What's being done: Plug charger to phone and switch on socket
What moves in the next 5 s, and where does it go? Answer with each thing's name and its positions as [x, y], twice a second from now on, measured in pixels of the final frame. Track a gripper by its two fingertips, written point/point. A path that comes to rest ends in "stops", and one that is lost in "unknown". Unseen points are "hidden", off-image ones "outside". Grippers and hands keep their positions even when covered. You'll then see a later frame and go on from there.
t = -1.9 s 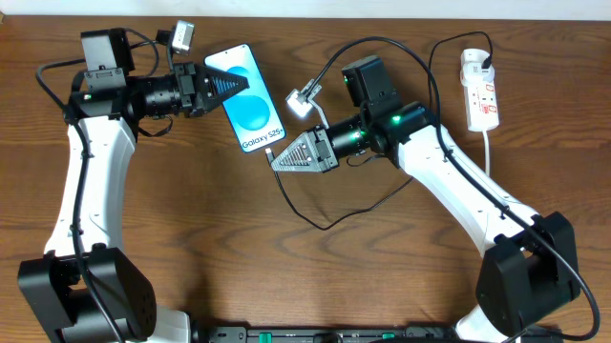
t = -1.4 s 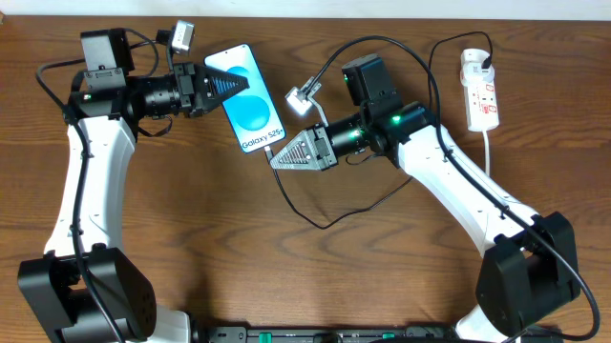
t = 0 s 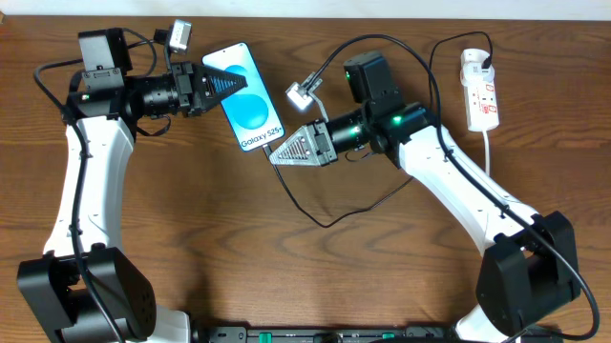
blue-screen Galaxy smartphone: [243, 96] [243, 97] [244, 97] [247, 99] [259, 106] [284, 119] [301, 133] [303, 140] [301, 141] [298, 141] [295, 141]
black charger cable: [405, 184] [405, 184] [405, 183] [411, 180] [422, 175] [438, 173] [449, 171] [451, 171] [449, 171] stops
robot's left gripper: [246, 84]/[246, 83] [245, 83]/[246, 83] [246, 84]/[246, 83] [251, 86]/[251, 85] [254, 87]/[254, 86] [297, 103]/[297, 102] [311, 125]/[312, 125] [305, 132]/[306, 132] [302, 129]/[303, 129] [300, 129]/[301, 129] [294, 130]/[300, 129]
robot's right gripper: [273, 157]/[273, 157] [271, 152]/[271, 152] [271, 151]/[272, 151] [281, 150]/[282, 150] [318, 149]/[323, 150] [340, 128]/[352, 126] [364, 109]/[380, 105] [365, 111]/[383, 107] [365, 111]/[383, 107] [367, 112]/[385, 108] [368, 115]/[386, 111]

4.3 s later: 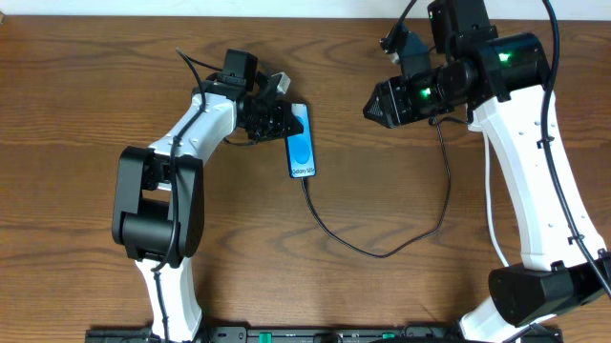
robot's left gripper: [301, 129]/[302, 129] [297, 129]/[300, 129] [292, 130]/[299, 129] [285, 132]/[299, 130] [284, 132]/[299, 130] [271, 129]/[287, 126] [214, 100]/[244, 97] [197, 113]/[245, 108] stops
robot's right gripper: [367, 112]/[385, 108] [367, 114]/[386, 109] [369, 116]/[387, 111] [370, 116]/[388, 112] [371, 117]/[388, 113] [371, 117]/[388, 113] [440, 98]/[457, 98] [525, 91]/[552, 99] [523, 97]/[550, 110] [529, 87]/[550, 99] [518, 88]/[537, 98]

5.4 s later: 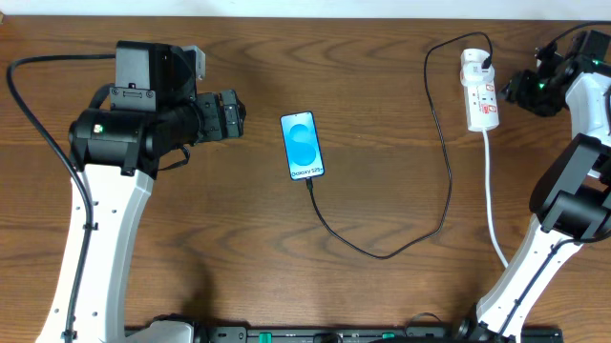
robot's right gripper: [502, 92]/[520, 101] [503, 87]/[522, 95] [491, 82]/[510, 88] [494, 84]/[511, 90] [494, 86]/[510, 92] [493, 85]/[509, 91] [491, 85]/[508, 91] [491, 86]/[508, 91] [490, 87]/[507, 93] [488, 89]/[504, 94] [478, 92]/[496, 97]

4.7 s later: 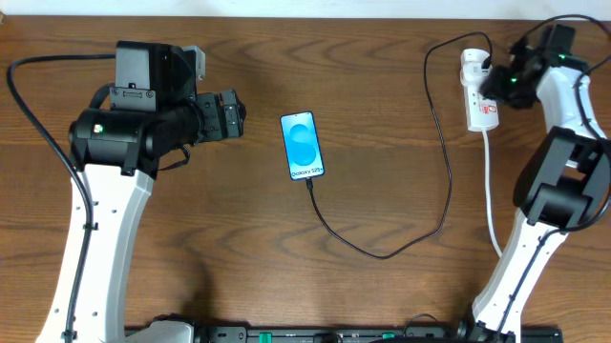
robot's right gripper: [480, 90]/[495, 95] [481, 88]/[498, 93] [497, 87]/[515, 94] [498, 81]/[516, 89] [500, 79]/[519, 87] [494, 83]/[513, 90] [492, 85]/[511, 91] [492, 85]/[511, 92] [491, 85]/[510, 92] [490, 85]/[508, 91] [486, 88]/[504, 95]

